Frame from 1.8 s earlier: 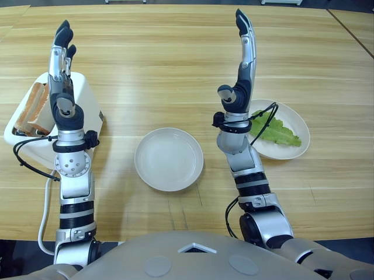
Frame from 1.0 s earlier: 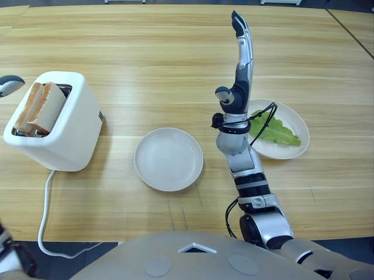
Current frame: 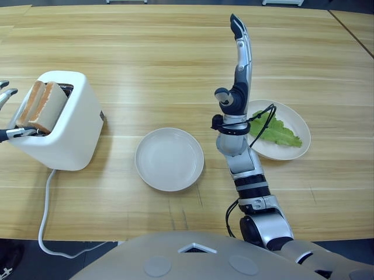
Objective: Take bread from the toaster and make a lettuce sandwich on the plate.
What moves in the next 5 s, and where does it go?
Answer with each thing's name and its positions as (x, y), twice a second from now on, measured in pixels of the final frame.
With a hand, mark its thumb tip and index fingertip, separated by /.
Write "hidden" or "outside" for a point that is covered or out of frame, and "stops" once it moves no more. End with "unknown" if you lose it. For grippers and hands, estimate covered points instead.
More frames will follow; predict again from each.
bread slice: (34, 107) (37, 105) (41, 102) (44, 99) (101, 121) (158, 143) (176, 154) (172, 158) stops
bread slice: (49, 109) (52, 108) (56, 107) (60, 106) (58, 107) stops
left robot hand: (37, 131)/(16, 90) (40, 126)/(23, 93) (43, 122)/(30, 95) (46, 117)/(37, 97) (98, 126)/(92, 109) (150, 135)/(148, 121) (168, 146)/(168, 133) (158, 126)/(164, 105) (147, 117)/(155, 93) (146, 118)/(153, 94) (146, 119)/(153, 96)
right robot hand: (219, 92)/(231, 17) (215, 93)/(228, 19) (212, 95)/(224, 22) (209, 96)/(220, 24) (242, 82)/(265, 17) (276, 69)/(310, 9) (277, 69)/(314, 4) (270, 72)/(304, 21) (255, 120)/(273, 92) (255, 126)/(262, 111) (255, 116)/(258, 107)

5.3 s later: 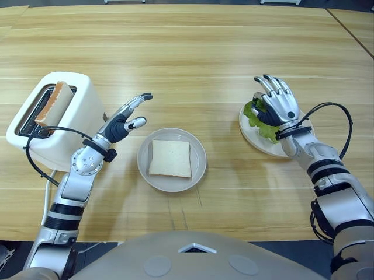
bread slice: (56, 108) (56, 108) (56, 108) hidden (56, 108) (61, 107) (58, 107) (59, 108) (59, 108) (40, 73) (129, 87)
green lettuce leaf: (264, 121) (216, 134) (176, 162) (168, 157) stops
left robot hand: (146, 120)/(153, 97) (132, 107)/(139, 81) (110, 88)/(119, 55) (95, 81)/(91, 38) (37, 110)/(9, 84) (55, 114)/(32, 90) (61, 113)/(44, 92) (58, 112)/(49, 99) (57, 111)/(49, 98) (30, 63)/(25, 51) (122, 70)/(121, 60)
right robot hand: (252, 107)/(255, 99) (202, 134)/(198, 124) (165, 162)/(157, 153) (165, 169)/(142, 127) (179, 148)/(161, 99) (178, 147)/(162, 99) (178, 146)/(162, 100) (178, 146)/(162, 100) (177, 146)/(163, 101) (179, 141)/(167, 94) (233, 95)/(250, 31)

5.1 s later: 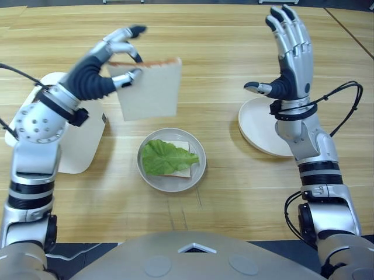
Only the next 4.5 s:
bread slice: (171, 159) (171, 159) (171, 159) (172, 167) (172, 167) (172, 167) (168, 149) (164, 129) (162, 104) (162, 104)
bread slice: (147, 90) (172, 149) (171, 151) (174, 155) (174, 155) (174, 155) (168, 138) (163, 119) (160, 93) (160, 93)
green lettuce leaf: (168, 157) (168, 157) (168, 159) (168, 166) (168, 166) (168, 166) (164, 148) (160, 129) (158, 103) (158, 103)
round grey plate: (172, 160) (172, 160) (172, 160) (173, 167) (173, 167) (173, 167) (168, 149) (164, 129) (162, 103) (162, 103)
left robot hand: (140, 71)/(141, 62) (170, 131)/(171, 125) (167, 135)/(167, 130) (167, 132)/(175, 123) (130, 102)/(138, 75) (114, 227)/(116, 228) (136, 194)/(138, 194) (156, 159)/(158, 157) (168, 117)/(169, 113) (70, 124)/(99, 41)
right robot hand: (244, 86)/(267, 19) (236, 90)/(257, 24) (227, 97)/(244, 34) (225, 99)/(241, 37) (209, 112)/(210, 94) (218, 205)/(215, 203) (198, 185)/(195, 182) (180, 158)/(177, 153) (173, 103)/(172, 95) (211, 110)/(214, 54)

